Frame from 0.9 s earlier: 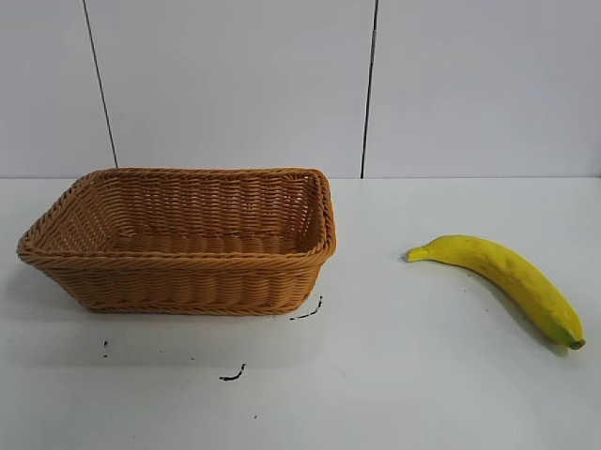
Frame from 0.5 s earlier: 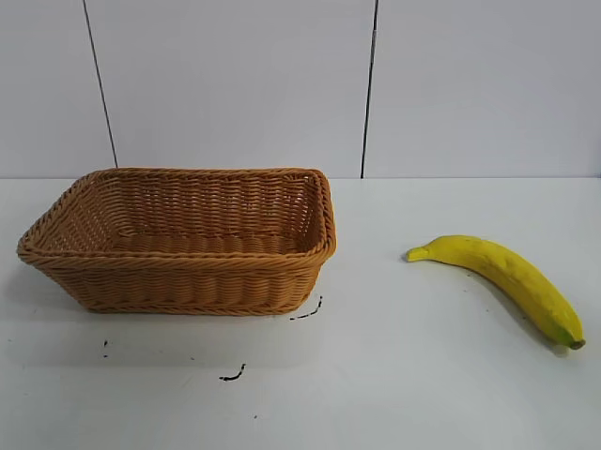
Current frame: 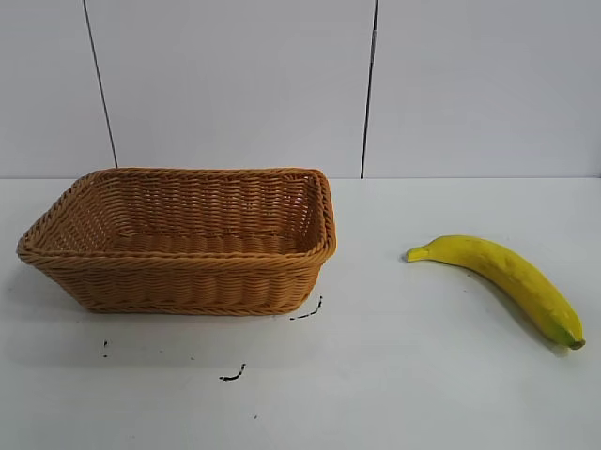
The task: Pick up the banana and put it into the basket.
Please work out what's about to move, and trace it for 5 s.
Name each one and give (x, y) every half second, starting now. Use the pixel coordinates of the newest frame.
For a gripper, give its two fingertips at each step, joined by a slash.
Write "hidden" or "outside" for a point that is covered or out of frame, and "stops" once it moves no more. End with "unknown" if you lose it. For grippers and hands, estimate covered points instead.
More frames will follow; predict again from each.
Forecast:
yellow banana: (507, 277) (507, 277) (507, 277) (507, 277) (507, 277) (507, 276) (506, 261) (490, 175) (441, 116) (348, 80) (264, 127)
black robot gripper: outside outside outside (513, 231)/(592, 206) (480, 265)/(556, 247) (480, 288)/(537, 275) (497, 272)/(532, 259) (482, 187)/(517, 173) (433, 128)/(468, 112) (343, 93)/(377, 74) (255, 141)/(285, 125)

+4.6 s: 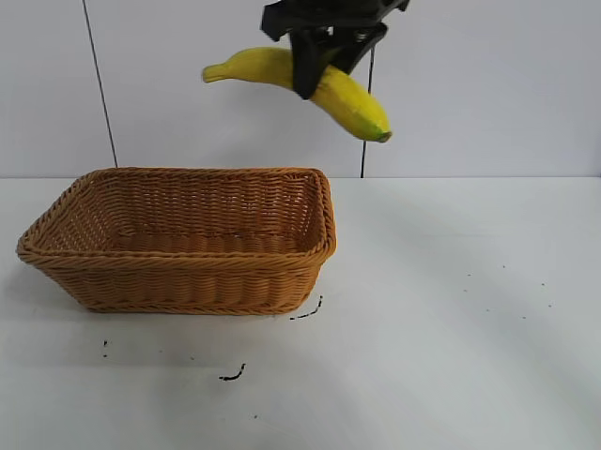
yellow banana: (307, 85) (253, 138) (199, 191) (194, 226) (193, 234) stops
black robot gripper: (304, 98)/(337, 78) (242, 151)/(272, 137) (181, 204)/(206, 197) (176, 222)/(196, 205) (193, 113)/(264, 100) (343, 113)/(416, 113) (463, 118)/(542, 122) (522, 146)/(595, 152) outside outside outside

